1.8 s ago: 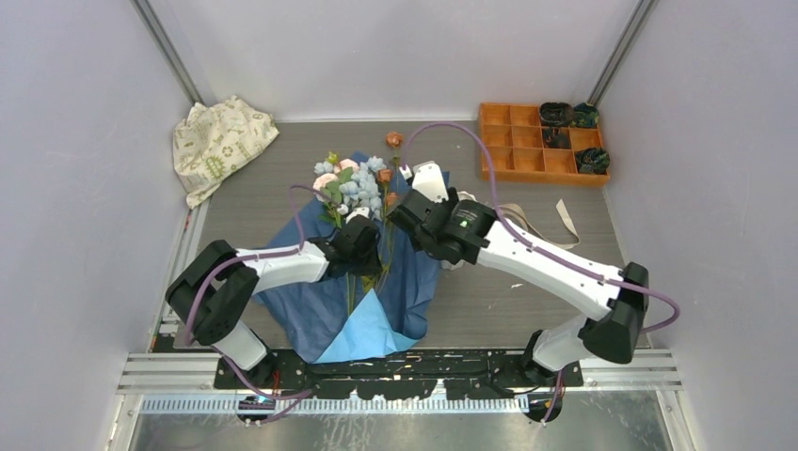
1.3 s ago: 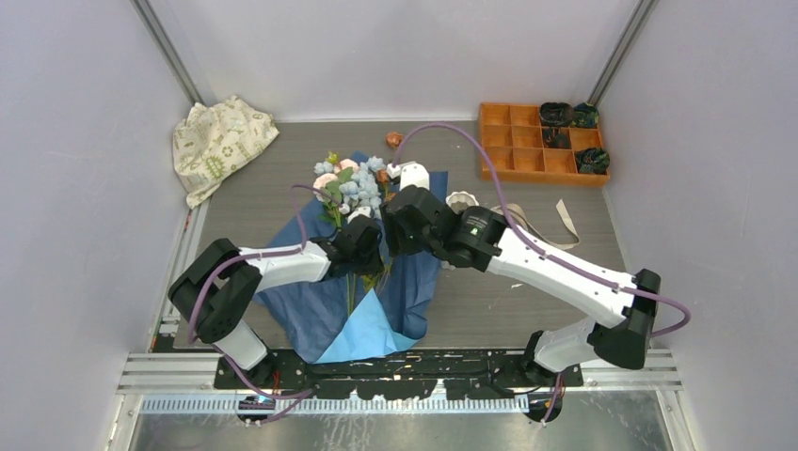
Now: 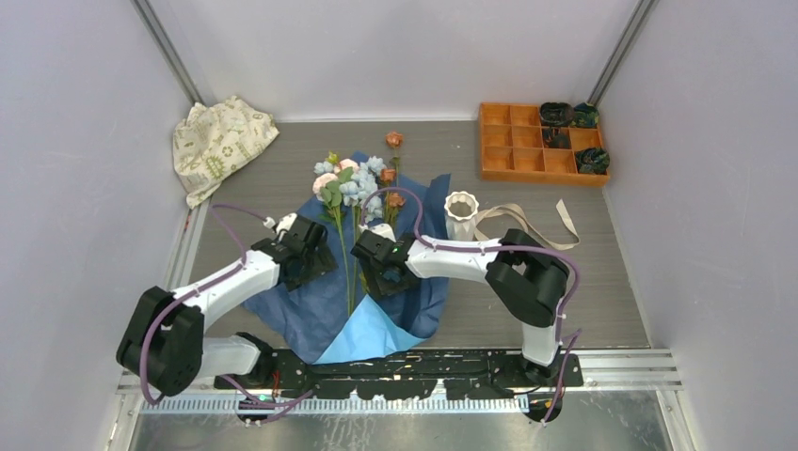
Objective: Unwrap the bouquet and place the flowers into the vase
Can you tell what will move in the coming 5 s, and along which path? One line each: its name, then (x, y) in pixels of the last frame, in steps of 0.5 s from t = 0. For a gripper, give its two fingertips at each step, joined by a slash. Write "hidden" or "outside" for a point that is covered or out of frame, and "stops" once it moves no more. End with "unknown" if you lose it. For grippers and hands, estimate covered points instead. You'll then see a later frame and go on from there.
robot's left gripper: (304, 281)/(330, 267) (326, 265)/(327, 265) (333, 245)/(334, 244) (306, 245)/(314, 240) (289, 226)/(309, 215) (295, 234)/(316, 223) (311, 238)/(317, 234) (319, 234)/(323, 231) (283, 227)/(297, 219) (287, 238)/(300, 230) (283, 235)/(297, 227)
robot's right gripper: (381, 295)/(404, 286) (385, 290)/(403, 285) (367, 267)/(385, 263) (363, 259)/(383, 255) (363, 259)/(386, 252) (363, 259)/(386, 253) (359, 270)/(382, 262) (360, 275)/(383, 267) (375, 280)/(399, 269) (403, 293)/(424, 284) (396, 314)/(409, 306)

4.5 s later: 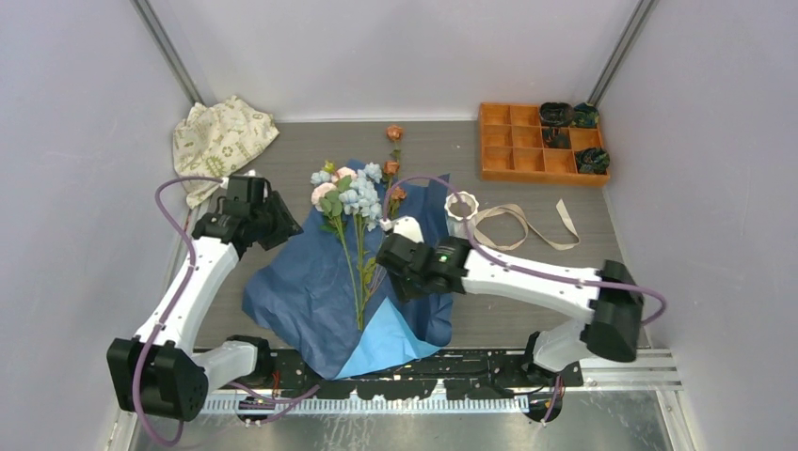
blue wrapping paper: (358, 279) (358, 280) (359, 281) (359, 282) (359, 282) (359, 282) (356, 282) (349, 268) (343, 240) (344, 230) (354, 226)
orange rose spray with two blooms: (385, 224) (385, 224) (385, 224) (385, 224) (385, 224) (385, 224) (383, 224) (375, 213) (363, 192) (361, 186) (361, 186)
single orange rose: (394, 153) (394, 153) (394, 153) (394, 153) (394, 153) (394, 153) (394, 153) (393, 147) (390, 136) stops
pale blue flower stem: (362, 223) (362, 223) (362, 223) (362, 223) (362, 223) (362, 223) (362, 222) (355, 208) (342, 184) (339, 178) (339, 178)
pink flower stem: (339, 222) (339, 222) (339, 222) (339, 222) (339, 222) (339, 222) (339, 221) (332, 208) (319, 184) (315, 178) (315, 178)
robot's left gripper: (287, 237)/(300, 229) (284, 236)/(297, 228) (288, 238)/(302, 230) (305, 251)/(317, 244) (346, 276)/(358, 272) (350, 275)/(360, 271) (339, 274)/(350, 271) (323, 269)/(334, 265) (318, 263)/(330, 259) (337, 266)/(347, 262) (362, 267)/(371, 265)
robot's right gripper: (403, 293)/(423, 284) (396, 321)/(410, 312) (418, 363)/(434, 351) (438, 367)/(456, 356) (445, 337)/(469, 327) (442, 303)/(471, 294) (424, 296)/(430, 294) (400, 279)/(400, 279) (387, 243)/(388, 243) (392, 238)/(412, 234) (397, 226)/(413, 222)

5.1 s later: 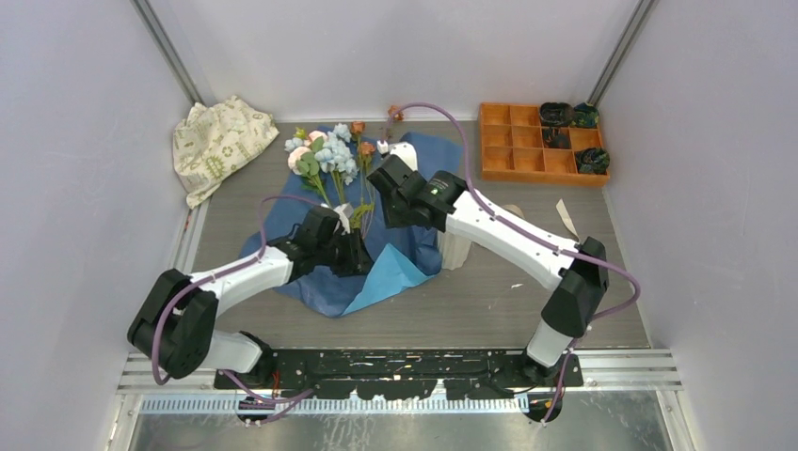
blue wrapping paper: (357, 225) (357, 225) (363, 233) (367, 237) stops
pale blue flower stem: (339, 178) (339, 178) (339, 178) (339, 178) (339, 178) (339, 178) (339, 178) (339, 180) (336, 195) (334, 210) (332, 221)
pink flower stem: (315, 178) (315, 178) (315, 178) (315, 178) (315, 178) (315, 178) (315, 178) (315, 180) (315, 196) (310, 215) (304, 229)
robot's left gripper: (368, 271)/(377, 269) (362, 301)/(370, 300) (352, 287)/(362, 286) (325, 267)/(337, 265) (307, 254)/(320, 251) (267, 220)/(287, 214) (287, 229)/(306, 225) (293, 233)/(312, 229) stops
robot's right gripper: (393, 218)/(407, 215) (390, 233)/(398, 231) (398, 321)/(406, 317) (409, 335)/(418, 331) (390, 303)/(405, 296) (357, 203)/(371, 200) (347, 225)/(359, 223) (348, 227)/(349, 227) (352, 233)/(353, 233) (343, 267)/(356, 262) (364, 195)/(379, 194)

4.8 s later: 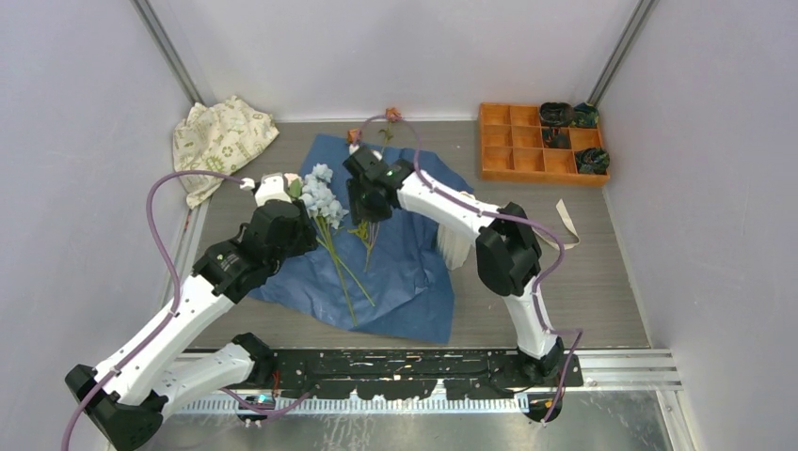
orange rose spray with two blooms: (365, 194) (365, 194) (365, 196) (365, 198) (370, 222) (379, 262) (379, 262) (379, 261) (379, 250) (387, 192) (419, 108)
robot's right gripper: (358, 222)/(373, 220) (375, 203)/(389, 202) (377, 207)/(381, 207) (383, 210)/(383, 210) (383, 234)/(383, 234) (382, 255)/(406, 248) (376, 257)/(399, 249) (382, 253)/(395, 249) (386, 249)/(386, 249) (384, 178)/(385, 178) (426, 103)/(426, 103)

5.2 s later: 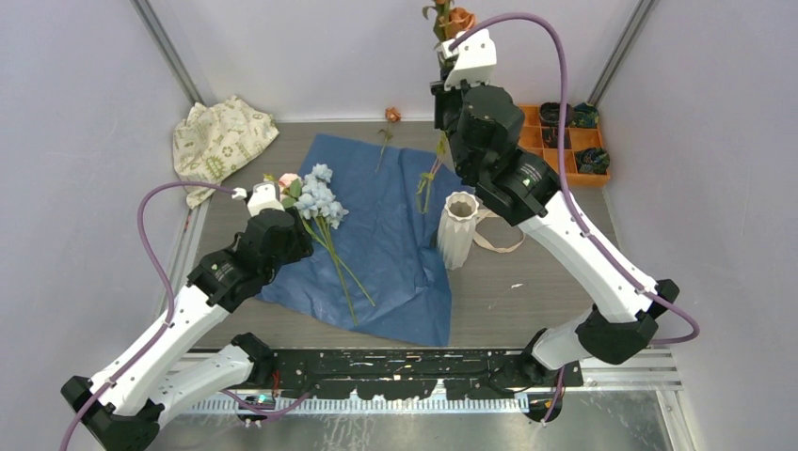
orange rose spray with two blooms: (445, 91) (498, 72) (492, 80) (479, 94) (464, 121) (464, 143) (456, 165) (440, 173) (431, 172) stops
robot's left gripper: (290, 240)/(309, 235) (292, 240)/(310, 235) (295, 241)/(313, 236) (296, 240)/(314, 236) (296, 240)/(314, 235) (297, 238)/(315, 234) (297, 238)/(315, 234) (321, 201)/(344, 197) (354, 172)/(372, 168) (377, 164)/(392, 163) (374, 157)/(391, 156)
robot's right gripper: (448, 80)/(448, 80) (496, 59)/(496, 59) (515, 66)/(515, 66) (483, 98)/(483, 98) (470, 138)/(470, 138) (468, 157)/(468, 157) (453, 188)/(453, 188) (446, 202)/(476, 196) (476, 192)/(518, 187) (494, 190)/(525, 186) (492, 191)/(521, 188)

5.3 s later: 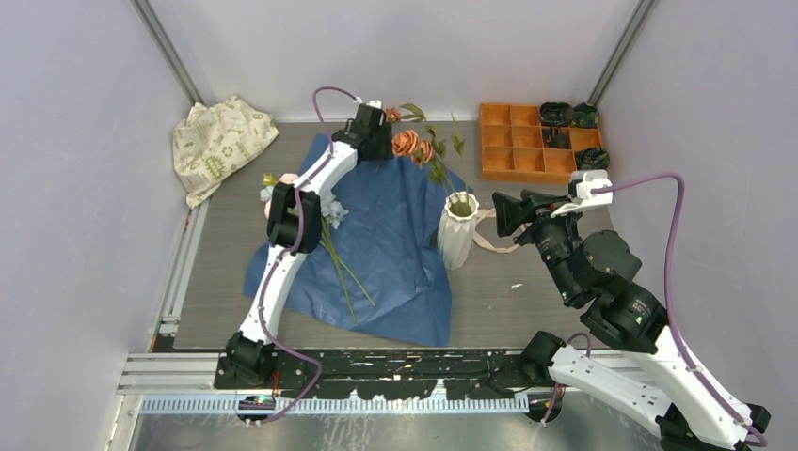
single orange rose: (387, 136) (382, 136) (374, 136) (364, 136) (342, 147) (323, 164) (326, 203) (332, 208) (339, 205) (389, 187) (440, 169)
robot's left gripper: (375, 155)/(392, 154) (384, 157)/(390, 156) (383, 159)/(384, 159) (361, 153)/(362, 153) (331, 168)/(332, 168) (317, 220)/(317, 221) (315, 259)/(316, 260) (319, 263)/(319, 264) (320, 264)/(321, 266) (316, 238)/(327, 240) (313, 216)/(325, 213)
robot's right gripper: (492, 192)/(518, 189) (490, 194)/(514, 191) (483, 196)/(508, 193) (467, 199)/(497, 192) (407, 208)/(430, 193) (335, 232)/(353, 219) (325, 212)/(341, 200) (322, 212)/(333, 203) (326, 206)/(326, 206) (379, 174)/(379, 174) (477, 141)/(478, 141)

